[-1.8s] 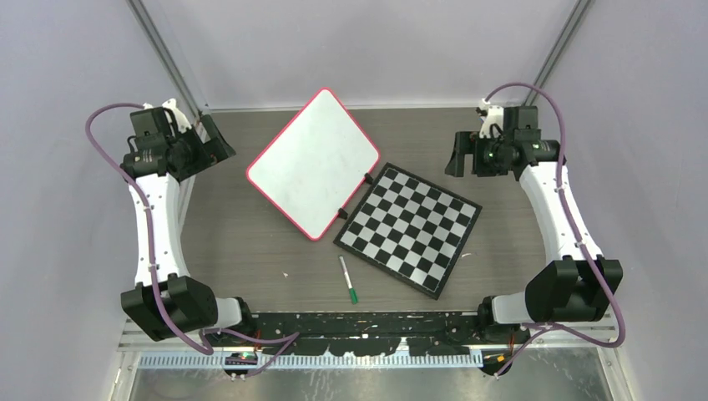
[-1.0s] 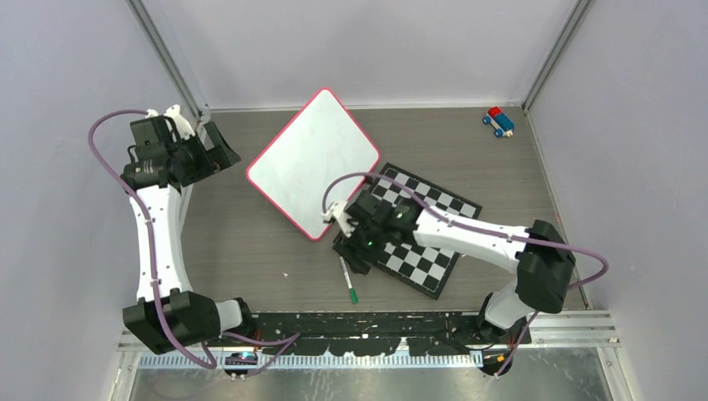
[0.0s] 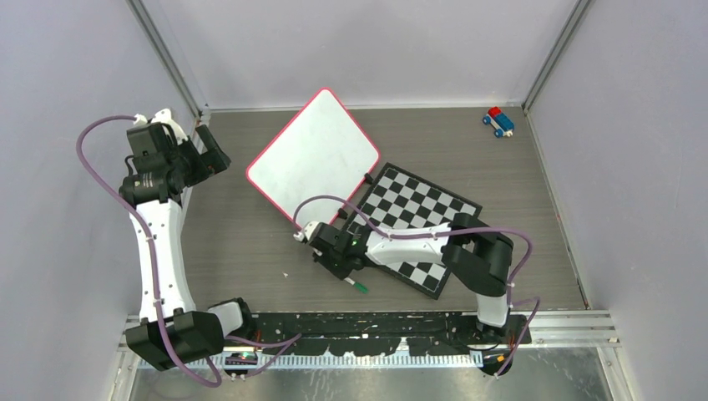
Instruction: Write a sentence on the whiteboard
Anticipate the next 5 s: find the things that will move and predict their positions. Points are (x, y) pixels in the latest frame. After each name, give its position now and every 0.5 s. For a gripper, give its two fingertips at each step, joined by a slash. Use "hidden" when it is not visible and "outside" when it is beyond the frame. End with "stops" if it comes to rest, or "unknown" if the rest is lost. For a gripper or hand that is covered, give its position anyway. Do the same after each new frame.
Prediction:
white marker pen: (346, 279) (367, 256) (392, 241) (431, 228) (453, 205) (419, 144) (396, 118) (386, 125) (384, 143) (386, 171) (388, 191)
green marker cap: (361, 288) (378, 269) (401, 254) (443, 240) (465, 218) (421, 164) (388, 139) (375, 145) (368, 159) (368, 184) (368, 202)
black and white chessboard: (408, 230) (422, 221) (439, 208) (470, 191) (483, 181) stops
robot's left gripper: (195, 174)/(227, 158) (194, 173)/(226, 157) (194, 173)/(227, 158) (198, 171)/(231, 158) (204, 162)/(236, 152) (243, 133)/(271, 133) (353, 143)/(374, 150) (374, 151)/(379, 153) (366, 167)/(367, 168) (367, 194)/(368, 195) (369, 207)/(369, 208)
robot's right gripper: (337, 271)/(339, 269) (362, 243)/(362, 243) (388, 231)/(389, 231) (426, 219)/(426, 219) (452, 203)/(452, 203) (414, 144)/(414, 144) (398, 112)/(398, 112) (383, 123)/(383, 123) (387, 133)/(404, 141) (382, 175)/(387, 177) (382, 197)/(385, 197)

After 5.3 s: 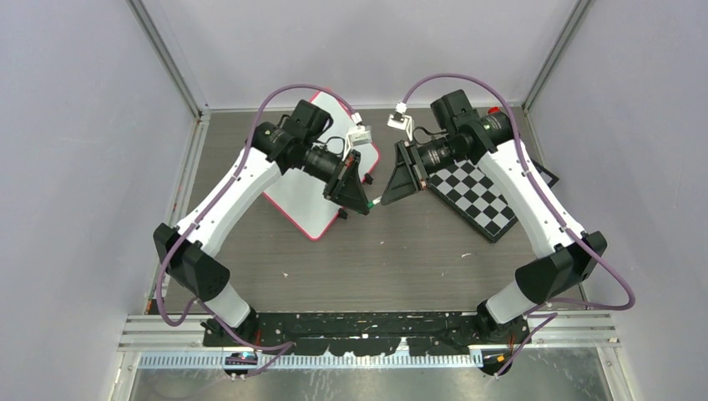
white marker pen: (388, 194) (387, 191) (383, 182) (384, 185) (385, 192) (385, 192) (386, 194) (405, 183) (439, 163) (439, 179) (437, 184)
green marker cap: (368, 205) (366, 201) (363, 190) (362, 193) (363, 199) (363, 199) (364, 200) (361, 208) (352, 219) hidden hidden
robot's left gripper: (370, 210)/(370, 211) (369, 204)/(369, 213) (368, 190)/(369, 196) (366, 199)/(366, 201) (368, 206)/(368, 207) (369, 207)/(369, 208) (369, 208)/(369, 210) (370, 207)/(370, 209) (350, 236)/(351, 238) (335, 269)/(335, 272) (335, 264)/(334, 273)
robot's right gripper: (381, 202)/(384, 201) (381, 196)/(382, 196) (379, 184)/(379, 185) (381, 190)/(385, 189) (378, 200)/(380, 199) (376, 195)/(378, 194) (378, 199)/(379, 198) (388, 192)/(389, 191) (441, 160)/(443, 161) (436, 179)/(437, 180) (434, 183)/(435, 184)

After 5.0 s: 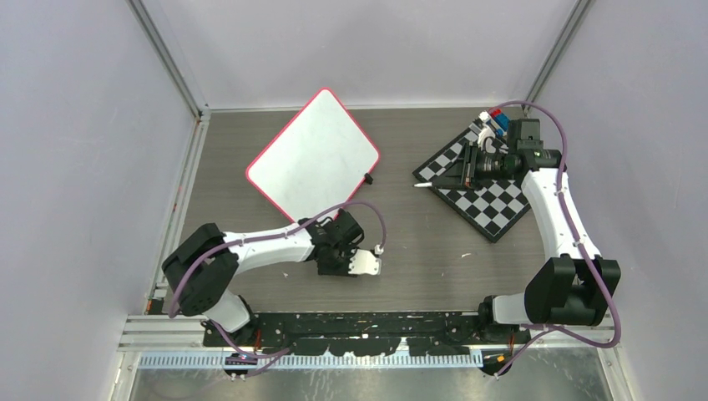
white marker pen: (437, 184) (437, 184) (441, 184) (449, 188) (450, 189) (451, 189) (451, 185) (441, 172) (421, 171) (400, 171) (396, 174)
red-framed whiteboard: (313, 164) (313, 164) (313, 164) (313, 164) (324, 166) (348, 181) (348, 181) (348, 181) (348, 181) (348, 181) (357, 189)
robot's left gripper: (335, 264)/(334, 273) (342, 252)/(340, 266) (352, 211)/(347, 227) (347, 214)/(343, 221) (348, 221)/(346, 224) (362, 243)/(358, 245) (390, 235)/(368, 262) (342, 171)/(356, 203) (283, 155)/(302, 162) (313, 144)/(320, 146) (344, 154)/(345, 155)
robot's right gripper: (434, 184)/(435, 185) (434, 184)/(436, 185) (438, 184)/(440, 185) (447, 188)/(448, 189) (449, 189)/(450, 191) (449, 190)/(451, 191) (451, 186)/(452, 187) (432, 172)/(434, 173) (389, 162)/(391, 161) (396, 170)/(398, 169) (398, 178)/(400, 177)

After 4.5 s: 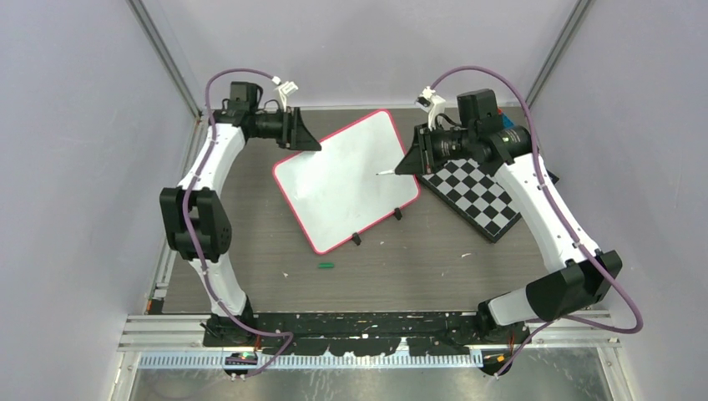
white marker pen: (398, 171) (395, 175) (392, 179) (371, 178) (342, 177) (333, 175) (330, 173) (329, 172) (330, 172) (337, 173) (341, 164)
red-framed whiteboard: (348, 181) (358, 190) (368, 199) stops
robot's left gripper: (316, 145)/(322, 147) (346, 156)/(347, 156) (360, 160)/(363, 162) (307, 153)/(314, 154) (305, 169)/(308, 169) stops
robot's right gripper: (397, 171)/(398, 170) (398, 179)/(400, 178) (393, 180)/(395, 180) (360, 175)/(362, 173) (330, 181)/(332, 178) (326, 177)/(329, 174) (322, 175)/(325, 172) (322, 173)/(325, 171) (324, 172)/(326, 170) (330, 178)/(333, 176) (333, 164)/(336, 162)

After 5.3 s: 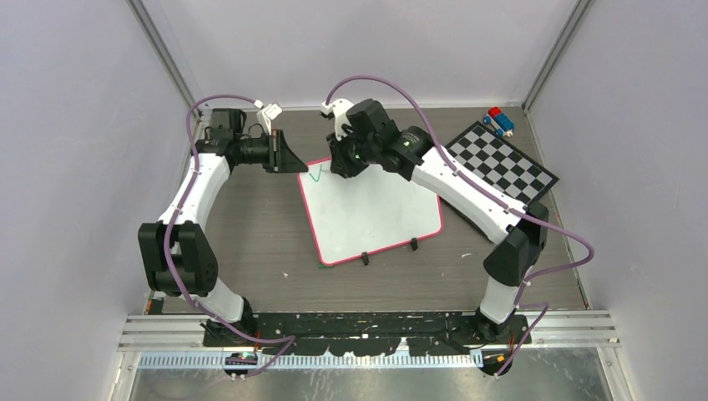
white marker pen: (341, 168) (337, 195) (341, 191) (347, 174) (347, 180) (349, 184) (350, 175) (352, 174) (355, 179) (360, 178) (363, 177)
robot's right gripper: (333, 169)/(336, 167) (329, 196)/(332, 194) (334, 190)/(337, 188) (339, 175)/(342, 173) (337, 179)/(340, 177) (343, 184)/(346, 181) (341, 174)/(344, 171) (341, 176)/(343, 173) (349, 178)/(352, 176) (355, 177)/(358, 174) (355, 170)/(358, 167)

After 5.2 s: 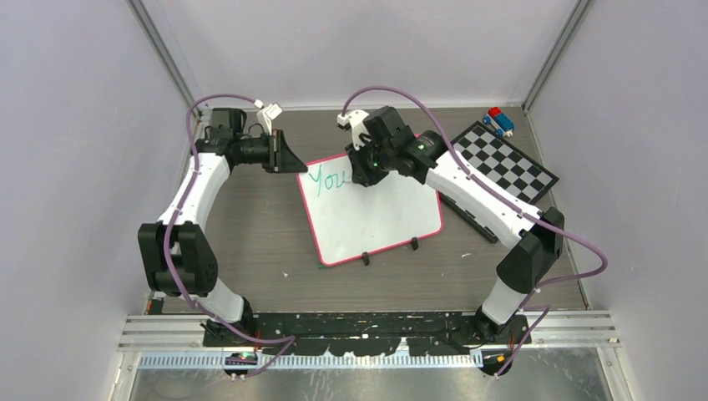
white marker pen: (363, 179) (373, 178) (387, 165) (384, 165) (378, 170) (386, 179) (392, 168) (390, 169) (395, 175) stops
robot's right gripper: (356, 178)/(358, 176) (364, 178)/(367, 176) (378, 164)/(381, 162) (375, 163)/(378, 161) (369, 172)/(372, 171) (382, 176)/(384, 174) (384, 166)/(387, 165) (381, 168)/(384, 166) (389, 175)/(391, 174) (387, 162)/(390, 160) (392, 179)/(395, 177)

